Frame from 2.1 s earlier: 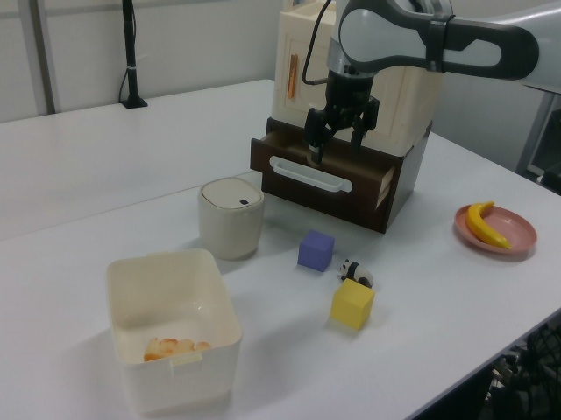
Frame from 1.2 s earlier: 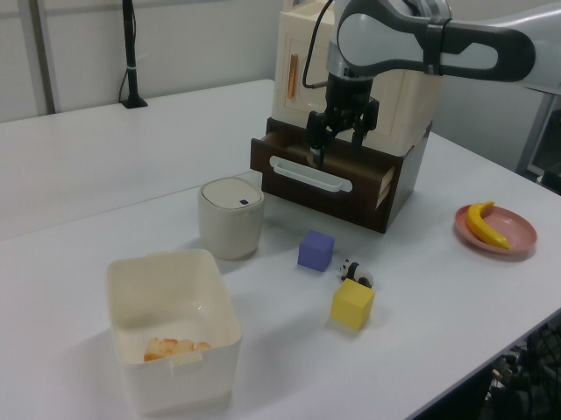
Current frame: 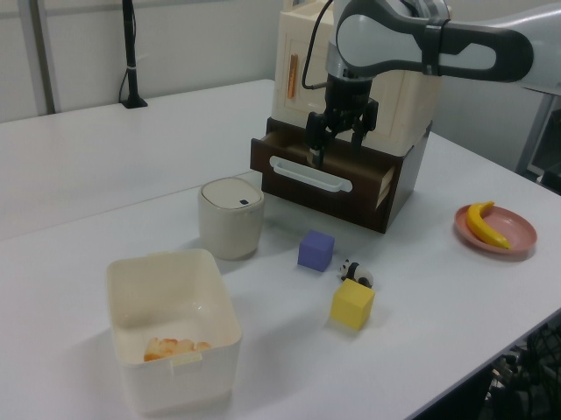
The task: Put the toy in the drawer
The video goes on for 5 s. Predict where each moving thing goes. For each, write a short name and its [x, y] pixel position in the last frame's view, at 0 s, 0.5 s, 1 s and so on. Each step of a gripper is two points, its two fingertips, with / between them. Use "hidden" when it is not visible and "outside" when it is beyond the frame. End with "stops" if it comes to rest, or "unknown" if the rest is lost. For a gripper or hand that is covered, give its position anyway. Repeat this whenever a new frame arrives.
gripper: [353, 153]/[319, 164] [353, 151]/[318, 162] [354, 155]/[319, 167] [372, 179]/[338, 194] [383, 213]/[350, 229] [391, 223]/[360, 240] [388, 238]/[360, 257] [385, 252]/[363, 275] [384, 255]/[366, 279] [382, 254]/[363, 279] [375, 260]/[363, 278]

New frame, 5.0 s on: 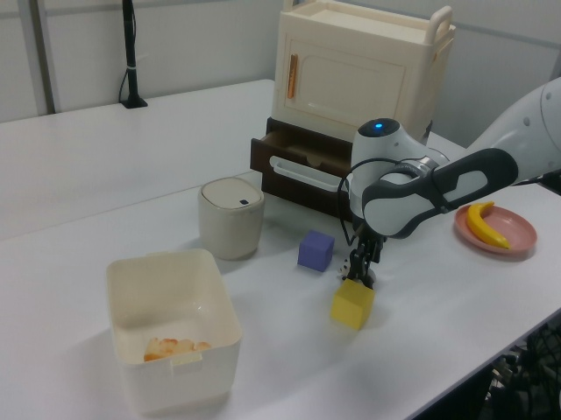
panda toy: [357, 274] [359, 272] [359, 272] [359, 272] [359, 272] [359, 272] [358, 268] [353, 249] [342, 216] [339, 178] [345, 157]
gripper: [375, 261]/[363, 278] [371, 265]/[367, 273] [372, 264]/[368, 273] [373, 263]/[368, 274] [377, 251]/[367, 279] [374, 260]/[366, 287] [369, 267]/[365, 279] [367, 240]/[362, 251] [349, 220]/[344, 232] [346, 172]/[337, 182] [359, 158]/[345, 164]

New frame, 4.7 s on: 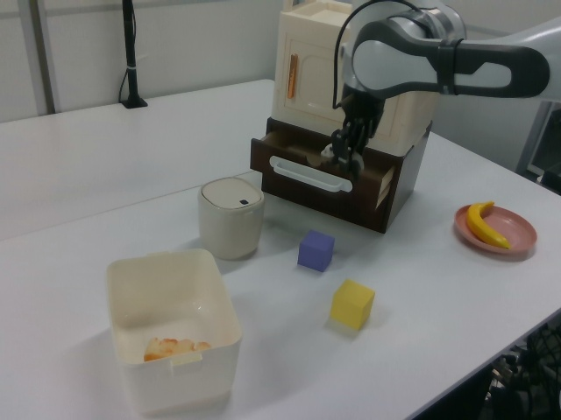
panda toy: [343, 160] [347, 155] [356, 147] [366, 154] [369, 167] [371, 172] stops
gripper: [355, 160]/[345, 169] [355, 160]/[341, 164] [363, 150]/[348, 151] [372, 157]/[356, 158] [372, 160]/[355, 162] [376, 159]/[351, 161] [355, 155]/[327, 159] [345, 151]/[312, 163] [351, 161]/[318, 177] [352, 144]/[317, 158] [364, 133]/[328, 146]

